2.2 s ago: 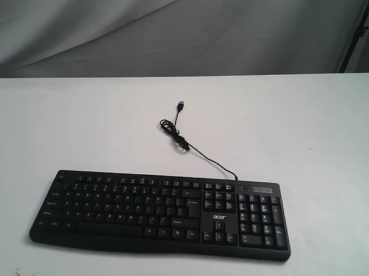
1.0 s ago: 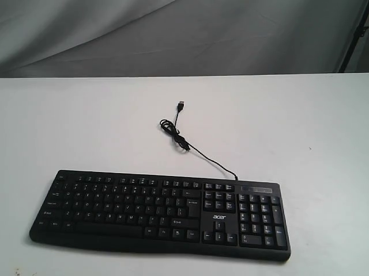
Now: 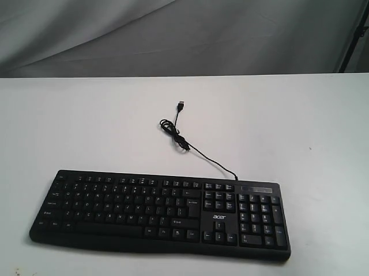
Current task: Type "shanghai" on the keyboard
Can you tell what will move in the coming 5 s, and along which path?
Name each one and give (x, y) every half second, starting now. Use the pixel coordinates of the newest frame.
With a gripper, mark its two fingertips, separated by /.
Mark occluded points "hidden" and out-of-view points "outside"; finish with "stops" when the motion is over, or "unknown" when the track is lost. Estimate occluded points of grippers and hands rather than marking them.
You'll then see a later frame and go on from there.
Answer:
robot's right gripper: outside (256, 53)/(256, 53) (124, 142)/(124, 142) (63, 182)/(63, 182) (68, 194)/(68, 194) (69, 201)/(69, 201) (70, 204)/(70, 204) (108, 199)/(108, 199) (112, 204)/(112, 204) (113, 207)/(113, 207) (86, 186)/(86, 186)

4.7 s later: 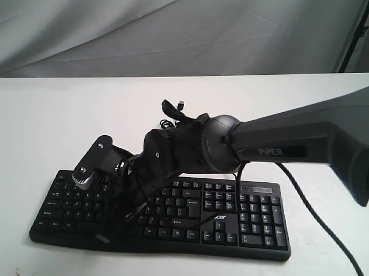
robot's right gripper: (113, 207)/(113, 207) (62, 188)/(62, 188) (55, 200)/(55, 200) (59, 204)/(59, 204) (99, 207)/(99, 207) (112, 217)/(112, 217) (112, 216)/(112, 216) (115, 217)/(115, 217) (115, 216)/(115, 216) (102, 201)/(102, 201) (103, 203)/(103, 203)

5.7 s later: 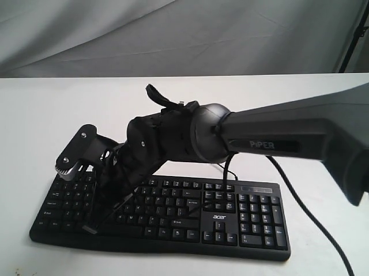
robot's right gripper: (101, 198)/(101, 198) (110, 204)/(110, 204) (112, 206)/(112, 206) (112, 208)/(112, 208) (91, 187)/(91, 187) (55, 197)/(55, 197) (61, 204)/(61, 204) (120, 194)/(120, 194) (131, 190)/(131, 190) (133, 198)/(133, 198) (133, 199)/(133, 199)

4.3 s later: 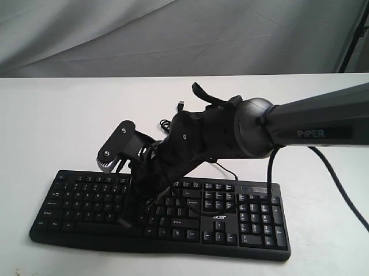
robot's right gripper: (131, 194)/(131, 194) (133, 198)/(133, 198) (131, 196)/(131, 196) (130, 116)/(130, 116) (124, 45)/(124, 45) (294, 31)/(294, 31) outside stops

